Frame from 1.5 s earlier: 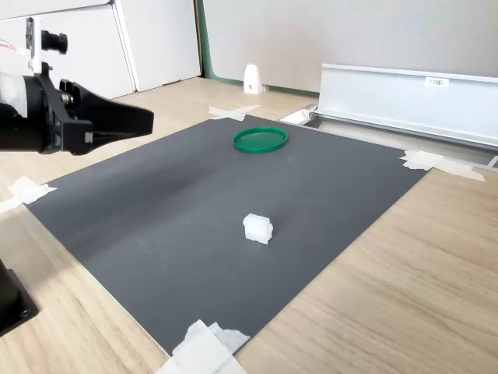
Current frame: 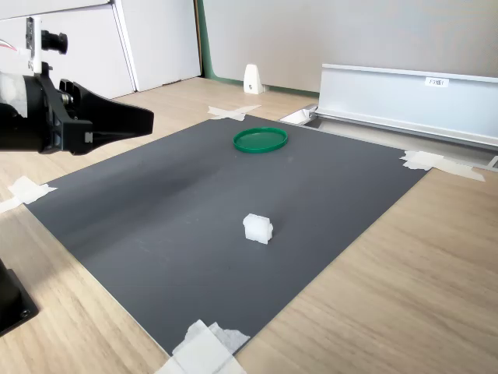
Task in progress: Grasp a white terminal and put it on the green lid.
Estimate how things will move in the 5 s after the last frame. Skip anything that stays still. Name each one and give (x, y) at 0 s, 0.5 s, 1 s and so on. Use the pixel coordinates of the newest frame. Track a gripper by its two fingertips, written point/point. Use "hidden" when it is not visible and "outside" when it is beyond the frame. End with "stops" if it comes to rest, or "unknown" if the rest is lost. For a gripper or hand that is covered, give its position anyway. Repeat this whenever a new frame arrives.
white terminal: (258, 228) (258, 228) (258, 228) (258, 228) (258, 228) (258, 228) (258, 228) (258, 228) (259, 229) (259, 153) (257, 120)
black robot gripper: (152, 121)/(153, 124) (151, 114)/(153, 117) (149, 108)/(154, 109) (145, 129)/(158, 131) (154, 174)/(183, 179) (187, 196)/(228, 205) (221, 218)/(274, 230) (231, 235)/(282, 245) (244, 238)/(275, 244) (246, 162)/(273, 163) (246, 128)/(268, 128)

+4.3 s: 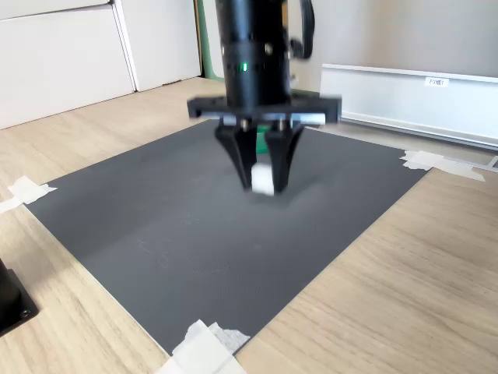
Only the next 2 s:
white terminal: (263, 179) (253, 114) (262, 129) stops
black robot gripper: (248, 188)/(279, 191) (242, 122)/(265, 122) (251, 136)/(273, 137) (252, 93)/(267, 93) (252, 49)/(261, 49)

